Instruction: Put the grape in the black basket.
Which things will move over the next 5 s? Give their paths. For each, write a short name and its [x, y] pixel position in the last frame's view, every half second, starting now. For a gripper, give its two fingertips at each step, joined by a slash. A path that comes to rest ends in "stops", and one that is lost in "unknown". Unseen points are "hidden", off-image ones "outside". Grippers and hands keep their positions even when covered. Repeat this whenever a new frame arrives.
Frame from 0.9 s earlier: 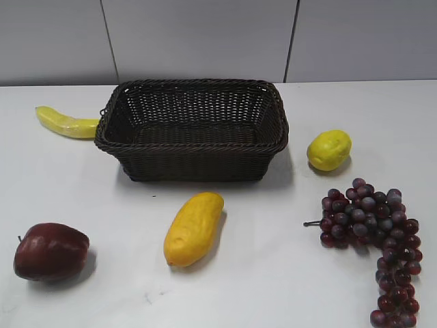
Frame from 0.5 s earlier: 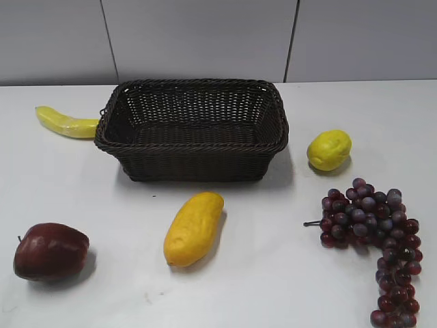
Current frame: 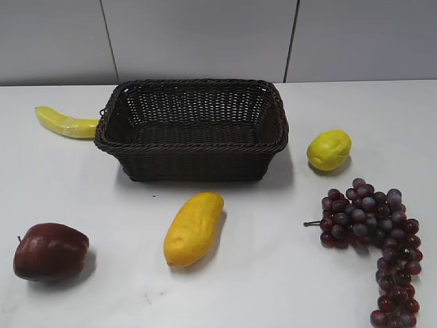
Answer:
bunch of dark purple grapes: [380, 243] [380, 243] [380, 243] [380, 243] [377, 236] [374, 137] [371, 38] [335, 32] [283, 68] [231, 104] [220, 120]
robot's right gripper: outside outside [405, 194]/outside [384, 230]/[416, 226] [391, 236]/[400, 235] [410, 142]/[419, 141] outside outside [205, 36]/[212, 35] [210, 110]/[216, 108] [204, 112]/[234, 105]

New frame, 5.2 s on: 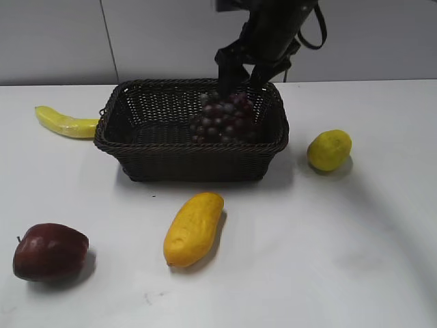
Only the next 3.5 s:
robot's right gripper: [211, 91]/[240, 84] [265, 28]/[296, 26] [366, 15]/[403, 13] [415, 51]/outside outside outside outside outside

